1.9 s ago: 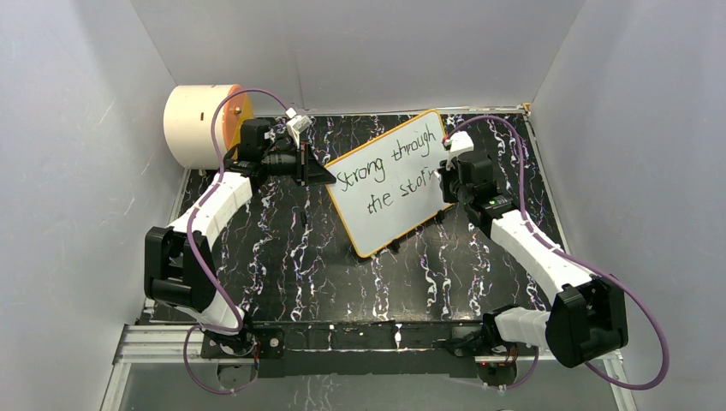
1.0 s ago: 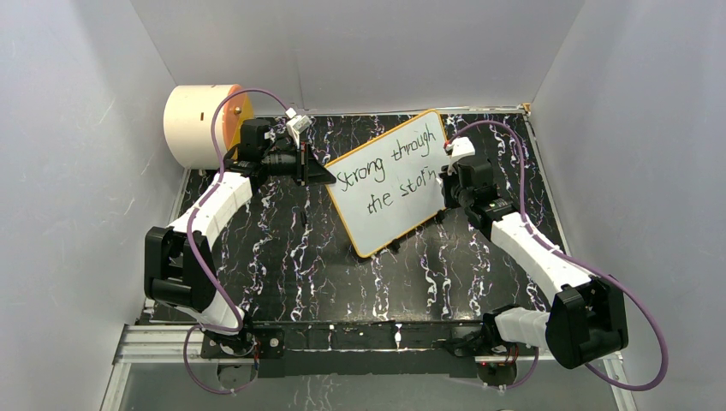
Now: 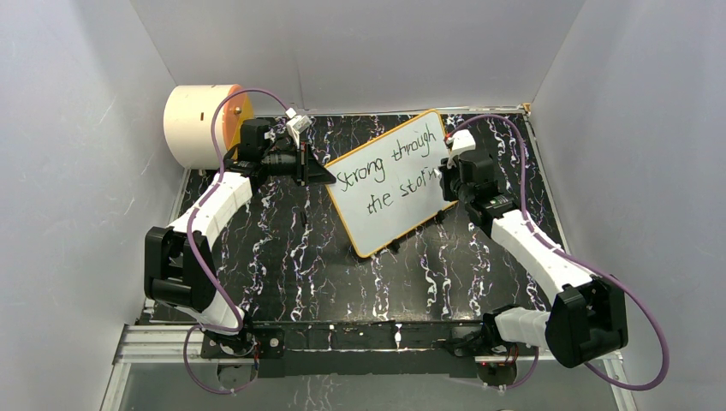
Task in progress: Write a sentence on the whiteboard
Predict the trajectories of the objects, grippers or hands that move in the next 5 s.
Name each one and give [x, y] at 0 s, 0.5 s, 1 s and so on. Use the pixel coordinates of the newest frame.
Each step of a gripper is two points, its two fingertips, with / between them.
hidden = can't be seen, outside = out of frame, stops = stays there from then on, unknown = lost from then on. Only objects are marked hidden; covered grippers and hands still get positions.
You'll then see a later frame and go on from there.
white marker pen: [450, 178] [453, 176] [454, 178] [455, 180] [458, 181] [459, 181] [460, 181] [466, 183] [475, 189] [481, 196] [481, 201]
robot's left gripper: [336, 179]/[336, 179] [336, 179]/[336, 179] [336, 179]/[336, 179] [336, 179]/[336, 179] [336, 179]/[336, 179] [336, 179]/[336, 179] [336, 179]/[336, 179] [335, 178]/[335, 178] [320, 163]/[330, 168] [283, 180]/[309, 178] [279, 212]/[305, 202]
robot's right gripper: [442, 181]/[445, 180] [445, 178]/[448, 178] [446, 181]/[449, 181] [447, 184]/[450, 183] [448, 185]/[452, 185] [453, 184]/[456, 183] [450, 185]/[453, 184] [460, 180]/[463, 179] [469, 188]/[473, 187] [478, 193]/[482, 192] [476, 202]/[480, 201]

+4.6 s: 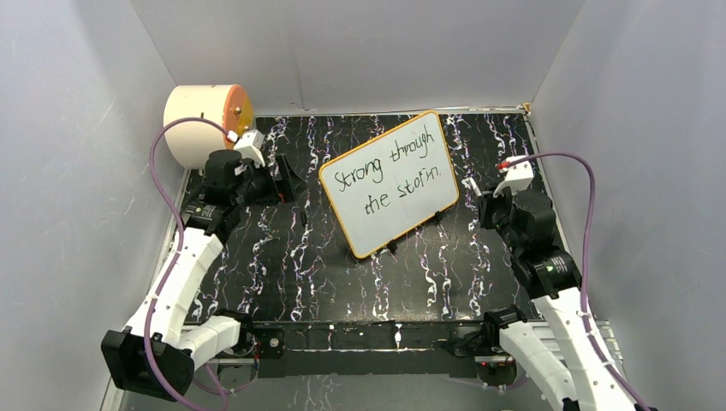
white marker pen: [482, 198] [481, 202] [479, 204] [478, 203] [478, 203] [473, 206] [460, 207] [443, 212] [424, 216] [410, 222] [406, 228]
robot's left gripper: [280, 187]/[307, 184] [281, 216]/[305, 206] [295, 224]/[306, 221] [299, 220]/[304, 219] [301, 219]/[303, 218] [299, 224]/[302, 224] [293, 198]/[295, 198] [315, 208]/[316, 210] [337, 226]/[338, 229] [353, 227]/[353, 230] [357, 227]/[358, 230]
robot's right gripper: [478, 196]/[482, 196] [476, 202]/[480, 201] [476, 203]/[480, 203] [476, 203]/[480, 203] [476, 203]/[479, 203] [472, 205]/[476, 205] [457, 206]/[460, 205] [440, 210]/[443, 209] [423, 216]/[425, 214] [411, 222]/[412, 219] [400, 231]/[401, 229]

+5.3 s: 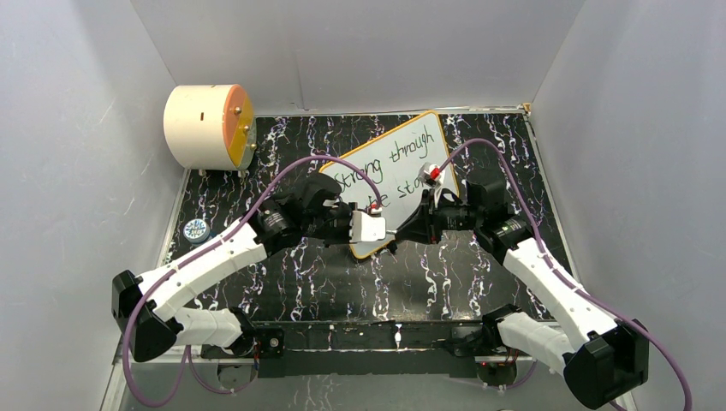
white marker pen: [403, 232] [401, 232] [399, 233] [399, 232] [398, 230] [397, 227] [400, 221] [404, 215] [453, 226] [481, 238] [480, 242]
black marker cap: hidden hidden hidden hidden hidden hidden hidden [387, 207] hidden [473, 257] [473, 258]
robot's left gripper: [359, 229]/[359, 232] [359, 229]/[359, 232] [359, 233]/[359, 235] [360, 232]/[360, 235] [367, 229]/[367, 232] [366, 230]/[366, 233] [363, 229]/[363, 232] [369, 202]/[372, 222] [290, 152]/[315, 167] [237, 162]/[269, 161] [227, 182]/[257, 179]
robot's right gripper: [395, 233]/[395, 230] [393, 232]/[393, 230] [391, 236]/[392, 234] [390, 235]/[391, 233] [388, 232]/[388, 230] [384, 233]/[385, 231] [381, 232]/[382, 231] [399, 218]/[401, 217] [460, 214]/[463, 214] [486, 230]/[489, 231] [480, 239]/[488, 244]

